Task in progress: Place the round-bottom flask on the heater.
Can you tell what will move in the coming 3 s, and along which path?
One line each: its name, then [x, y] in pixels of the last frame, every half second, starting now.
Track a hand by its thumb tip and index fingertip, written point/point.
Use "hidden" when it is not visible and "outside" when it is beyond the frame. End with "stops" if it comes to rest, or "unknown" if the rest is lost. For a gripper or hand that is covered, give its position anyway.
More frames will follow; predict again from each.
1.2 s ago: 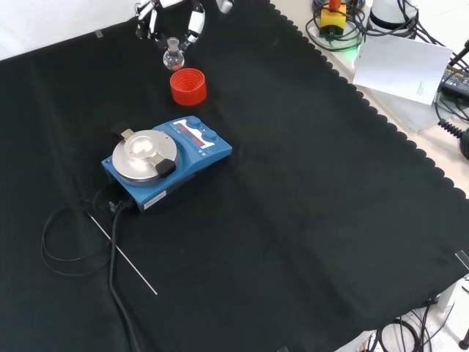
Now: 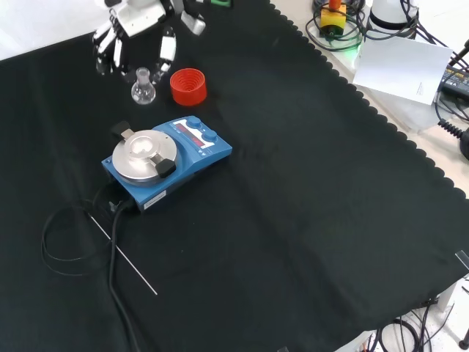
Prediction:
clear glass round-bottom flask: [143, 89] [139, 109] [134, 128] [136, 133] [137, 138] [139, 140] [139, 142]
white and black robot hand: [152, 81]/[132, 78] [148, 101]/[127, 100] [143, 120]/[122, 119] [144, 125]/[124, 125] [146, 130]/[125, 131] [151, 129]/[117, 132] [156, 128]/[109, 133]

